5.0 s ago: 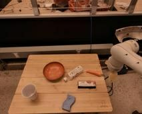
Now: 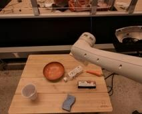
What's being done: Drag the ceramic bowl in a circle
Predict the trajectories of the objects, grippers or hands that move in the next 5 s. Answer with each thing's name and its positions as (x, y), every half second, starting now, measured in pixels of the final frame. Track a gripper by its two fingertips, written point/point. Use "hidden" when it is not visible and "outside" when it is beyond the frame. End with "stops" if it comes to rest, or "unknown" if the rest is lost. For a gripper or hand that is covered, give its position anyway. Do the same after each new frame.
robot's right gripper: (85, 66)/(70, 58) (81, 64)/(66, 57) (79, 63)/(63, 58) (77, 63)/(61, 59) (75, 63)/(60, 60) (73, 63)/(58, 61) (71, 64)/(57, 63) (71, 65)/(58, 64) (70, 66)/(57, 65) (69, 67)/(57, 67) (68, 69)/(56, 69)

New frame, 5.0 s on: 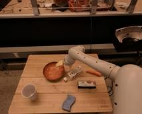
orange ceramic bowl: (54, 71) (53, 72) (53, 73) (53, 74) (52, 75) (52, 76) (52, 77) (52, 77) (51, 78) (51, 79) (51, 80)
robot's right gripper: (68, 69)/(56, 69) (68, 70)/(57, 70) (68, 71)/(56, 72) (65, 72)/(58, 73) (60, 73)/(59, 73) (59, 74)/(58, 74) (63, 76)/(61, 76) (63, 77)/(61, 77) (63, 78)/(62, 78) (62, 78)/(61, 78) (61, 78)/(60, 78)

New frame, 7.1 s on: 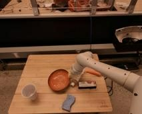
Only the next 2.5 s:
orange ceramic bowl: (59, 80) (56, 76) (53, 72) (54, 73) (57, 78) (59, 81)
robot's right gripper: (69, 80)/(68, 80) (62, 79)/(61, 79) (61, 70)/(59, 70) (67, 69)/(66, 69) (73, 77)/(71, 77) (65, 80)/(64, 80)

